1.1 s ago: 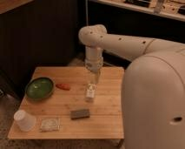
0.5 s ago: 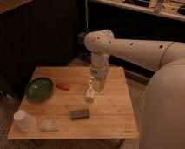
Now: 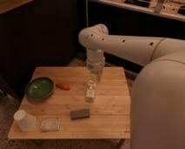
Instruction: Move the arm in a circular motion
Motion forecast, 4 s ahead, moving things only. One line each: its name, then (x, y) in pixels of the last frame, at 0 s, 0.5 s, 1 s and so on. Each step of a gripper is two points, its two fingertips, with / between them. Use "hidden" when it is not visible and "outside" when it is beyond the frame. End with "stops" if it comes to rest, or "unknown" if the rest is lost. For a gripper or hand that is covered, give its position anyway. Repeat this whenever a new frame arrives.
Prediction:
robot's right gripper: (96, 81)/(97, 81) (99, 76)/(100, 75) (118, 76)/(118, 75) (136, 85)/(137, 84) (133, 99)/(134, 99) (109, 98)/(109, 97) (87, 90)/(87, 89) (75, 78)/(76, 77) (75, 77)/(75, 76)

